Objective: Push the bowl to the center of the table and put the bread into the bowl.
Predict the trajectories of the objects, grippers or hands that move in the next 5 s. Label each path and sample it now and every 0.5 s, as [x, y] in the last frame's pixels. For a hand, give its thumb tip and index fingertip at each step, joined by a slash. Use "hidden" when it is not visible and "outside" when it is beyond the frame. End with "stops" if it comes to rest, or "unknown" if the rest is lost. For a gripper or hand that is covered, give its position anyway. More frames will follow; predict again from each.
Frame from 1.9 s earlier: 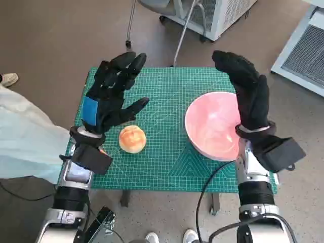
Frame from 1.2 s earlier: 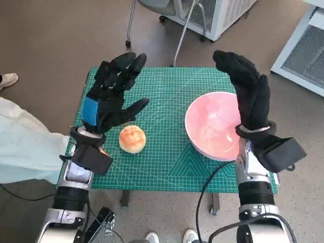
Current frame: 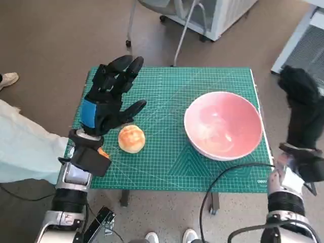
pink bowl: [224, 126] [224, 126] [224, 126] [214, 125] [196, 121] [178, 118] [176, 118] stops
hand on the left: [145, 102]/[141, 58] [145, 102]/[142, 59] [144, 101]/[140, 58] [136, 100]/[132, 57] [130, 102]/[126, 59] [124, 104]/[118, 59] [114, 107]/[109, 64] [96, 114]/[96, 70] [72, 133]/[82, 87] [65, 162]/[90, 126] [65, 174]/[93, 143]
hand on the right: [323, 97]/[284, 68] [322, 111]/[295, 92] [306, 111]/[282, 98] [288, 103]/[265, 93] [271, 94]/[249, 85] [253, 87]/[230, 79] [255, 74]/[233, 66] [261, 60]/[226, 45] [251, 77]/[205, 55] [239, 81]/[193, 62] [237, 82]/[190, 63]

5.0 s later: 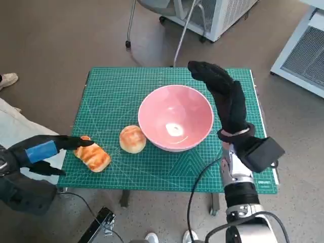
long striped bread roll: [91, 154] [91, 154] [94, 152] [97, 151] [100, 140] [100, 93] [125, 72] [166, 93] [178, 115] [180, 124] [182, 121]
hand on the left: [65, 174]/[93, 143] [67, 169]/[96, 140] [77, 164]/[103, 142] [86, 159]/[111, 144] [93, 147]/[117, 135] [90, 104]/[120, 85] [112, 84]/[145, 63] [156, 103]/[185, 87] [169, 118]/[195, 103] [162, 122]/[189, 93] [147, 123]/[174, 80]
hand on the right: [237, 82]/[190, 63] [239, 83]/[192, 64] [239, 85]/[193, 66] [240, 86]/[194, 68] [240, 88]/[196, 69] [242, 88]/[197, 69] [243, 88]/[199, 69] [249, 87]/[204, 67] [256, 89]/[210, 67] [259, 90]/[212, 67] [259, 90]/[212, 67]

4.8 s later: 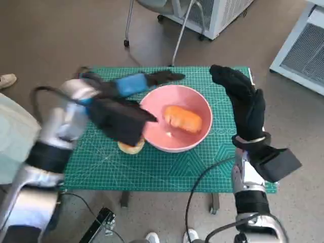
pink bowl: [175, 118] [175, 118] [175, 118] [175, 118] [175, 118] [177, 119] [181, 119] [184, 120] stops
long striped bread roll: [182, 119] [181, 122] [181, 125] [181, 125] [181, 125] [181, 125] [184, 126] [186, 126] stops
round bread bun: [132, 139] [132, 139] [132, 139] [132, 139] [132, 139] [133, 139] [132, 136] [112, 112] [109, 84] [149, 102] [181, 117]
hand on the left: [156, 120]/[184, 76] [132, 127]/[157, 85] [107, 134]/[131, 93] [111, 145]/[131, 108] [120, 152]/[137, 121] [129, 149]/[143, 123] [128, 145]/[142, 125] [110, 123]/[123, 100] [108, 99]/[120, 73] [146, 115]/[164, 96] [177, 128]/[198, 112]

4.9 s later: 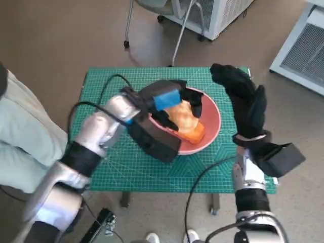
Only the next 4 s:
round bread bun: [182, 116] [178, 121] [175, 127] [172, 133] stops
hand on the left: [177, 129]/[198, 114] [176, 125]/[197, 104] [174, 121]/[196, 93] [172, 118]/[195, 83] [154, 101]/[169, 68] [135, 84]/[143, 54] [132, 79]/[137, 49] [132, 77]/[136, 46] [133, 75]/[136, 44]
hand on the right: [261, 86]/[213, 66] [270, 84]/[221, 62] [278, 83]/[228, 58] [286, 81]/[235, 55] [289, 72]/[235, 44] [292, 62]/[235, 33] [289, 60]/[234, 32] [285, 60]/[233, 34] [282, 59]/[231, 35]

